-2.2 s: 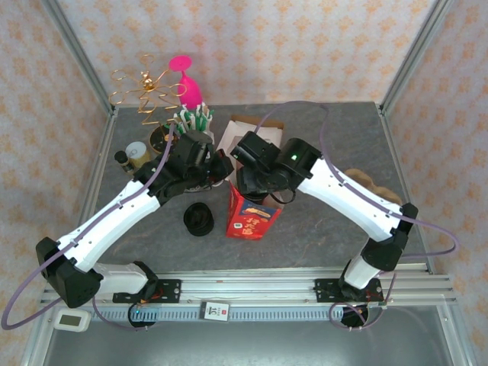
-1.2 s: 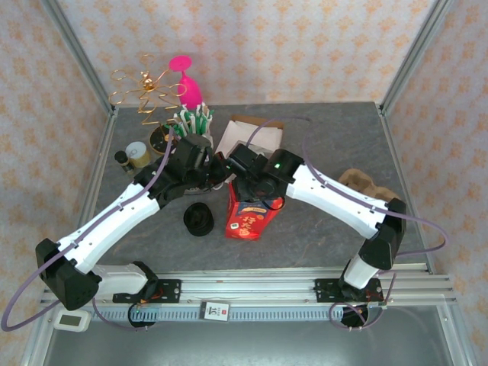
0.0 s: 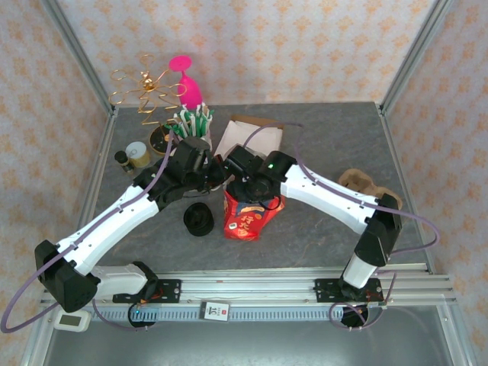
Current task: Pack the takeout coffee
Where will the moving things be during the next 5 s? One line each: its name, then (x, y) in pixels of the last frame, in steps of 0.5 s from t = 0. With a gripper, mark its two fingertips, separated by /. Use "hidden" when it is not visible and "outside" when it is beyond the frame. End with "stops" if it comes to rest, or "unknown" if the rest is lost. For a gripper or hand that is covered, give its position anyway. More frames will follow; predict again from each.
robot's left gripper: (228, 171)/(229, 170) (228, 170)/(229, 170) (228, 170)/(229, 169) (228, 168)/(228, 167) (227, 167)/(228, 166) (227, 166)/(227, 165) (223, 168)/(230, 164) (218, 165)/(230, 159) (208, 160)/(224, 153) (176, 147)/(196, 139) (165, 151)/(186, 143)
robot's right gripper: (235, 199)/(257, 196) (235, 198)/(260, 194) (235, 197)/(264, 192) (236, 194)/(264, 188) (237, 187)/(260, 183) (235, 178)/(259, 175) (235, 162)/(256, 161) (235, 151)/(256, 150) (242, 136)/(264, 137) (280, 114)/(303, 120) (285, 118)/(305, 125)

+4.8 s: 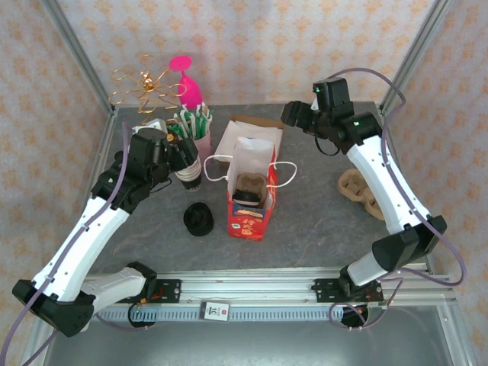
green wrapped straw: (181, 132) (181, 132) (181, 132) (181, 132) (180, 132) (167, 115) (201, 128) (232, 159) (241, 184) (242, 189) (242, 189)
robot's left gripper: (170, 153)/(190, 145) (152, 139)/(171, 130) (160, 125)/(171, 120) (162, 121)/(167, 118) (163, 114)/(164, 114) (136, 94)/(136, 93) (171, 110)/(172, 110) (224, 134)/(225, 134) (215, 128)/(231, 130) (197, 128)/(215, 129) (184, 130)/(201, 128)
robot's right gripper: (286, 115)/(307, 122) (292, 121)/(312, 131) (291, 122)/(311, 131) (291, 121)/(311, 131) (291, 121)/(311, 131) (296, 116)/(317, 126) (304, 123)/(324, 136) (284, 146)/(305, 158) (280, 152)/(298, 160) (318, 138)/(334, 147) (273, 141)/(293, 146)

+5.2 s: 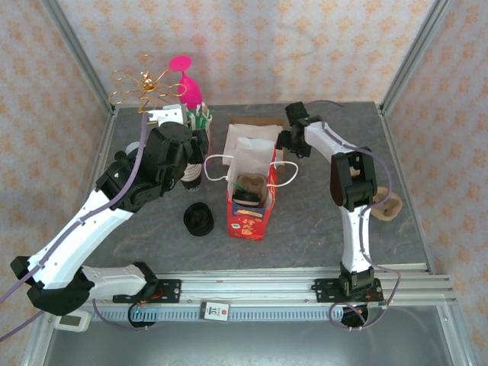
cardboard napkin tray: (255, 144) (301, 143) stops
white napkin: (253, 145) (299, 143) (300, 143) (300, 143) (300, 143) (300, 142) (300, 141) (306, 121) (296, 98) (271, 107) (267, 113)
robot's left gripper: (183, 134)/(200, 132) (184, 133)/(201, 130) (181, 138)/(198, 135) (183, 141)/(200, 139) (181, 141)/(200, 138) (182, 141)/(201, 139) (181, 140)/(200, 138) (184, 125)/(206, 127) (208, 112)/(235, 124) (221, 89)/(252, 116) (250, 101)/(258, 111)
robot's right gripper: (282, 147)/(300, 151) (330, 129)/(348, 137) (298, 149)/(318, 162) (294, 152)/(304, 166) (294, 158)/(298, 164) (296, 156)/(298, 159) (297, 150)/(297, 150) (311, 113)/(311, 113) (309, 76)/(309, 76) (280, 96)/(280, 96) (274, 100)/(274, 100)

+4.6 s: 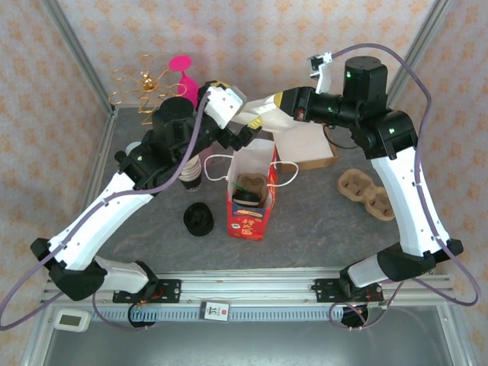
white napkin: (266, 112) (267, 113) (262, 122) (258, 124) (256, 120) (255, 132) (264, 117) (249, 138) (258, 143) (256, 149) (252, 165)
robot's left gripper: (229, 88)/(257, 116) (252, 104)/(255, 107) (233, 102)/(234, 103) (245, 100)/(245, 101) (251, 98)/(252, 99) (257, 114)/(257, 115) (211, 102)/(235, 116) (197, 145)/(217, 146) (218, 168)/(238, 170) (216, 176)/(230, 177) (225, 175)/(233, 174)
robot's right gripper: (276, 100)/(276, 100) (274, 99)/(275, 99) (319, 75)/(332, 78) (267, 145)/(279, 130) (253, 153)/(271, 119) (251, 133)/(266, 111) (269, 123)/(269, 123) (251, 138)/(251, 138) (263, 151)/(263, 151) (271, 155)/(271, 155) (254, 160)/(261, 162)

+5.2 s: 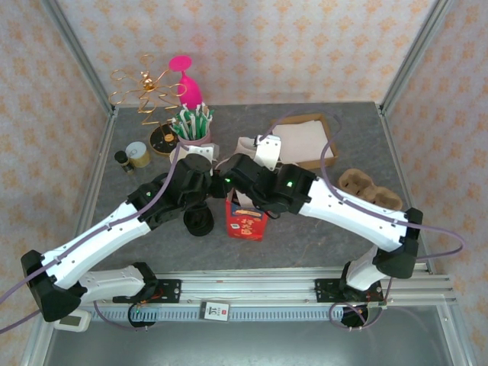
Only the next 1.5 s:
robot's left gripper: (225, 175)/(232, 175) (219, 172)/(233, 171) (109, 180)/(137, 160) (122, 194)/(147, 181)
robot's right gripper: (244, 160)/(266, 164) (252, 138)/(277, 143) (355, 155)/(379, 174) (337, 169)/(362, 179)

